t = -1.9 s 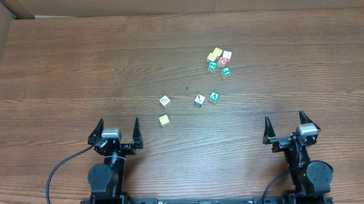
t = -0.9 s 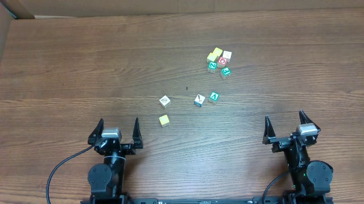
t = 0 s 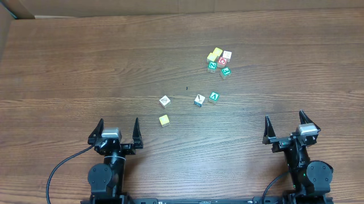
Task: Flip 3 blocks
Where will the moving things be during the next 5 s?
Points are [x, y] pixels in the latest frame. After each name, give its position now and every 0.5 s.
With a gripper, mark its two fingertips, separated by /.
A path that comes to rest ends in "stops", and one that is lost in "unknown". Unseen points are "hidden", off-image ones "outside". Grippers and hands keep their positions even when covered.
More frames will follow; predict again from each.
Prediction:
robot's left gripper: [104, 120]/[135, 120] [104, 120]/[135, 120] [104, 120]/[135, 120] [104, 120]/[135, 120] [104, 120]/[135, 120] [104, 120]/[135, 120] [104, 120]/[135, 120] [104, 120]/[135, 120] [104, 120]/[135, 119] [109, 119]/[138, 120] [95, 112]/[129, 113]

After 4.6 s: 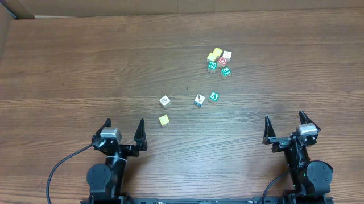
robot's left gripper: [111, 120]/[140, 121] [95, 108]/[129, 108] [104, 92]/[135, 89] [128, 103]/[128, 103] [139, 107]/[152, 107] [121, 104]/[152, 100] [105, 99]/[135, 90] stops
robot's right gripper: [266, 117]/[298, 111] [266, 117]/[298, 111] [266, 117]/[298, 111] [266, 117]/[298, 111] [266, 117]/[298, 111] [266, 117]/[298, 111] [266, 117]/[298, 111] [266, 117]/[298, 111] [260, 120]/[290, 111] [256, 122]/[285, 109] [260, 92]/[289, 85]

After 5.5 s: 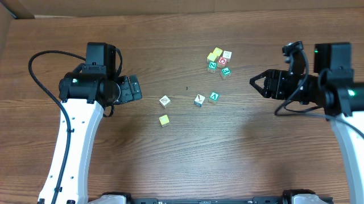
robot's right gripper: [251, 83]/[263, 83] [237, 96]/[261, 99] [235, 99]/[250, 101] [213, 102]/[231, 100] [208, 91]/[225, 93] [207, 91]/[223, 97] [209, 91]/[224, 96] [210, 93]/[222, 98] [212, 95]/[222, 99] [215, 100]/[223, 102] [207, 121]/[217, 122]

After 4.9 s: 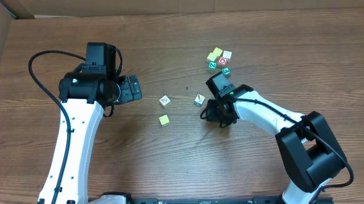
green letter A block: hidden hidden [219, 107] [219, 107] [219, 107] [217, 107] [220, 109] hidden hidden hidden [214, 117]
robot's right gripper: [209, 117]/[219, 118] [209, 115]/[226, 118] [209, 97]/[225, 101] [211, 95]/[226, 100] [213, 100]/[225, 104] [214, 101]/[223, 105] [216, 107]/[225, 110] [210, 117]/[219, 119] [204, 135]/[213, 136] [203, 138]/[215, 138] [190, 119]/[210, 120]

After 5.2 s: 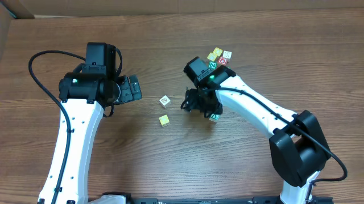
robot's right gripper: [189, 109]/[209, 111] [188, 94]/[208, 96] [188, 98]/[208, 100] [187, 99]/[207, 100] [191, 100]/[204, 101] [193, 101]/[205, 103] [192, 99]/[204, 100] [192, 97]/[205, 98] [196, 101]/[206, 102] [196, 105]/[209, 106] [195, 103]/[204, 103]

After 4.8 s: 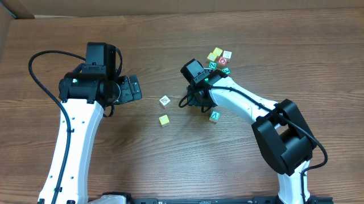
robot's right gripper: [194, 100]/[205, 100] [196, 109]/[205, 109] [191, 100]/[204, 100] [193, 101]/[205, 101] [197, 103]/[203, 103] [195, 107]/[202, 107] [194, 126]/[202, 125] [189, 136]/[206, 134] [199, 117]/[219, 117] [205, 110]/[227, 111] [204, 113]/[225, 115]

